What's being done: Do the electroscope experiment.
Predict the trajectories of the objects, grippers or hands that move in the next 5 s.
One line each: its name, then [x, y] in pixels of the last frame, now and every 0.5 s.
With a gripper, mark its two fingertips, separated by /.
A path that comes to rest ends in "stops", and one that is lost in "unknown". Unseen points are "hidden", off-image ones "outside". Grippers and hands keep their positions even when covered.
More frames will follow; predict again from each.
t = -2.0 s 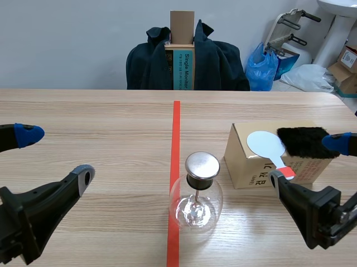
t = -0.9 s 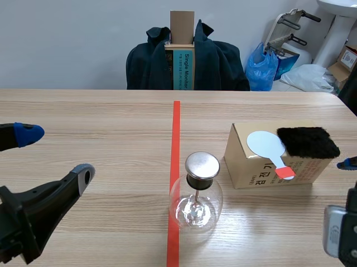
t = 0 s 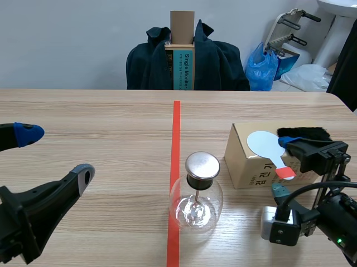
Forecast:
white plastic paddle with red tape: [271, 152] [271, 152] [271, 152] [275, 132] [281, 107] hidden hidden hidden [252, 124] [239, 135] [222, 148]
robot's left gripper: [37, 133]/[83, 164] [37, 133]/[83, 164] [37, 133]/[83, 164] [37, 133]/[83, 164] [42, 146]/[81, 177] [93, 178]/[93, 178] [151, 194]/[151, 194] [157, 199]/[157, 199] stops
robot's right gripper: [274, 186]/[283, 145] [272, 185]/[286, 143] [277, 181]/[281, 167] [283, 164]/[283, 163] [325, 69]/[326, 68] outside outside outside [266, 143]/[267, 142] [259, 163]/[259, 162] [236, 185]/[236, 184]

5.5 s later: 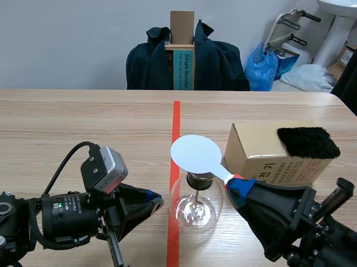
white plastic paddle with red tape: [205, 161] [202, 166] [224, 151] [236, 150] [225, 156] [218, 158] [223, 155] [255, 124] [326, 50] hidden hidden
robot's left gripper: [158, 199]/[158, 199] [158, 199]/[158, 199] [158, 199]/[158, 199] [158, 199]/[158, 199] [158, 199]/[158, 199] [158, 199]/[158, 199] [158, 199]/[158, 199] [158, 199]/[158, 199] [158, 199]/[158, 199] [158, 200]/[158, 200] [130, 187]/[130, 187]
robot's right gripper: [231, 192]/[231, 191] [229, 196]/[229, 195] [244, 178]/[244, 177] [261, 174]/[262, 173] [246, 183]/[247, 183] [239, 192]/[239, 192] [240, 191]/[240, 191] [259, 169]/[260, 169] [329, 124]/[330, 123] outside outside

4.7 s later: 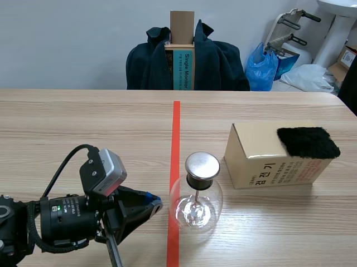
white plastic paddle with red tape: hidden hidden hidden hidden [313, 143] [312, 153] [311, 159] [310, 152] [308, 150] [309, 153] [319, 152]
robot's left gripper: [157, 201]/[157, 201] [114, 194]/[114, 194] [73, 174]/[83, 203] [69, 159]/[91, 219] [69, 160]/[91, 219] [69, 160]/[91, 219] [69, 160]/[91, 219] [69, 160]/[91, 219] [70, 161]/[94, 219] stops
robot's right gripper: outside outside outside outside [325, 163]/[325, 162] [329, 183]/[330, 183] [320, 187]/[320, 186] [329, 175]/[330, 174] [312, 171]/[313, 170] [332, 173]/[333, 173] [309, 174]/[310, 173]

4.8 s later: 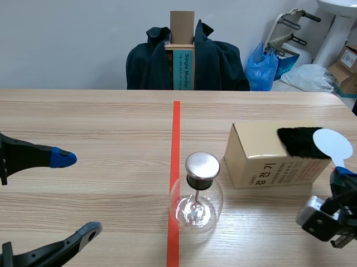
white plastic paddle with red tape: [336, 152] [293, 152] [304, 153] [314, 153] [321, 154] [321, 148] [327, 141] hidden hidden hidden hidden
robot's left gripper: [70, 160]/[94, 217] [70, 160]/[94, 217] [70, 161]/[94, 218] [70, 161]/[94, 218] [70, 161]/[94, 218] [70, 161]/[94, 218] [70, 161]/[94, 218] [70, 163]/[93, 221] [71, 165]/[91, 215] [124, 201]/[124, 201] [151, 201]/[151, 201]
robot's right gripper: [335, 173]/[335, 172] [303, 176]/[304, 176] [332, 173]/[333, 172] [314, 177]/[314, 177] [322, 178]/[323, 177] [314, 178]/[315, 177] outside outside outside outside [318, 13]/[320, 11]

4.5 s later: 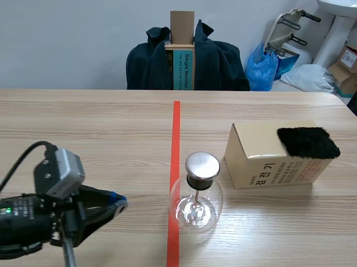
white plastic paddle with red tape: hidden hidden hidden [247, 128] [229, 147] [207, 159] [201, 163] [226, 150] [258, 141] [246, 144] [219, 154]
robot's left gripper: [124, 201]/[124, 201] [151, 201]/[151, 201] stops
robot's right gripper: outside [318, 13]/[320, 11] [261, 134]/[262, 133] [259, 156]/[260, 155] [241, 178]/[241, 177] [226, 193]/[226, 192] [224, 195]/[225, 194] [241, 178]/[242, 177] [277, 157]/[277, 157] [258, 170]/[259, 169] [234, 188]/[234, 187]

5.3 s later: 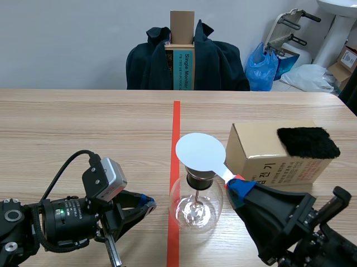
white plastic paddle with red tape: [209, 160] [230, 151] [251, 143] [277, 136] [252, 140] [219, 154] [216, 155] [213, 157] [217, 156] [238, 148] [258, 140]
robot's right gripper: [231, 192]/[231, 191] [229, 193]/[230, 192] [249, 175]/[250, 174] [284, 160]/[285, 160] [263, 167]/[264, 167] [238, 184]/[238, 184] [233, 189]/[233, 188] [233, 189]/[233, 188] [231, 192]/[231, 191] [258, 170]/[259, 170] [282, 161]/[282, 161]

